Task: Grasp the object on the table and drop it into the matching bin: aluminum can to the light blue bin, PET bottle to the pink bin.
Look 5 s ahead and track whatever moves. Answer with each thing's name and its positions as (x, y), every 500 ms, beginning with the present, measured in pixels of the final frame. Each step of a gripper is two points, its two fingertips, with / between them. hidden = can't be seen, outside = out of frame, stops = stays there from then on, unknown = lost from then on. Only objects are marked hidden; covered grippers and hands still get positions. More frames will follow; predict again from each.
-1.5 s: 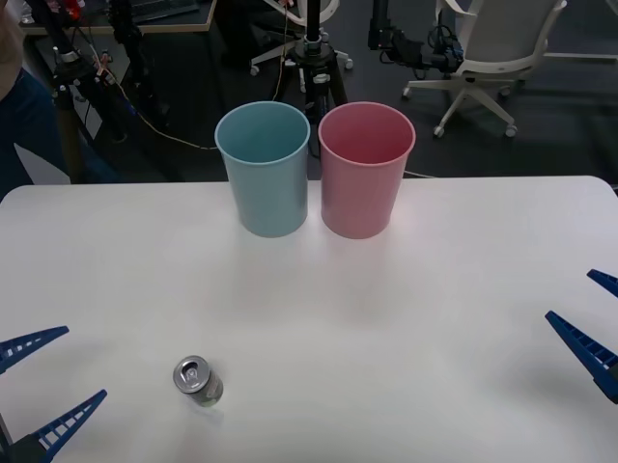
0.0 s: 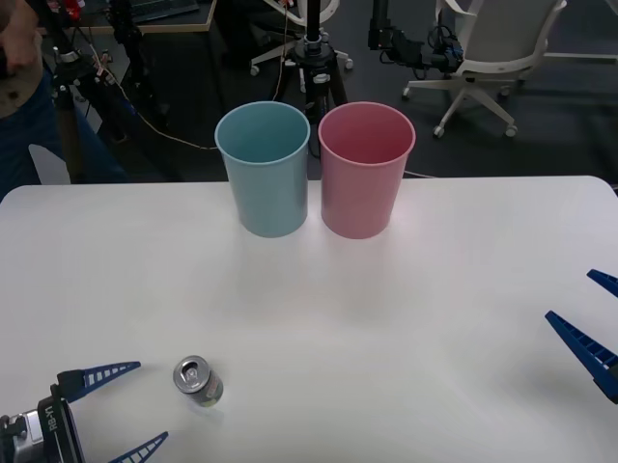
aluminum can: (198, 381) (198, 381) (198, 381) (198, 381) (197, 380) (191, 373) (174, 349) (145, 304) (125, 258) (133, 206) (142, 153)
robot's left gripper: (163, 432)/(138, 368) (190, 421)/(164, 361) (215, 408)/(188, 351) (226, 399)/(199, 343) (220, 380)/(207, 354) (213, 363)/(211, 360) (197, 341)/(195, 338) (168, 288)/(166, 284) (140, 250)/(138, 247) (140, 201)/(137, 197) (167, 138)/(165, 135)

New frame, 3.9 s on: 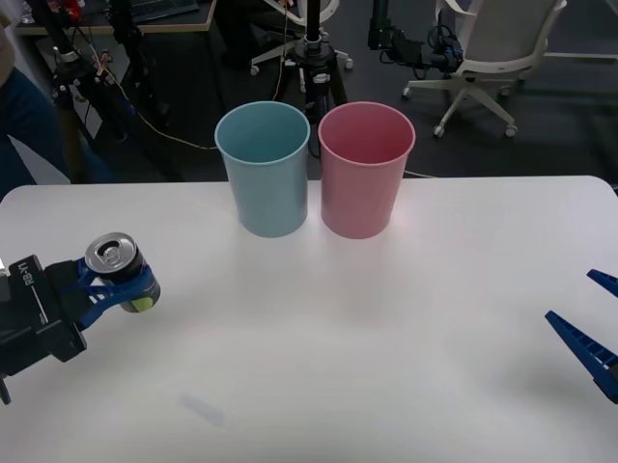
aluminum can: (123, 272) (131, 220) (140, 167) (169, 118) (209, 83) (241, 70) (260, 65) hidden hidden hidden hidden
robot's left gripper: (147, 259)/(145, 256) (131, 219)/(129, 215) (160, 154)/(158, 151) (192, 102)/(190, 99) (229, 66)/(227, 64) (262, 54)/(259, 53) (278, 51)/(275, 49) (274, 51)/(271, 50) (273, 56)/(267, 53) (292, 58)/(247, 39) (296, 58)/(248, 37)

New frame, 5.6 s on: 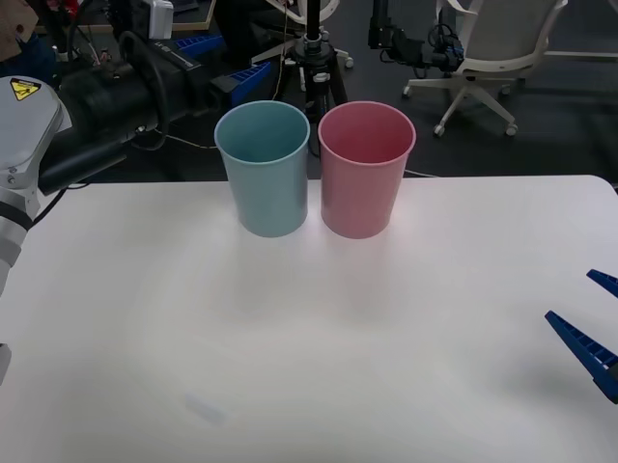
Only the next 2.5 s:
robot's left gripper: (265, 65)/(221, 40) (225, 89)/(187, 56) (186, 132)/(149, 94) (153, 201)/(118, 160) (117, 257)/(81, 213) (98, 308)/(58, 264)

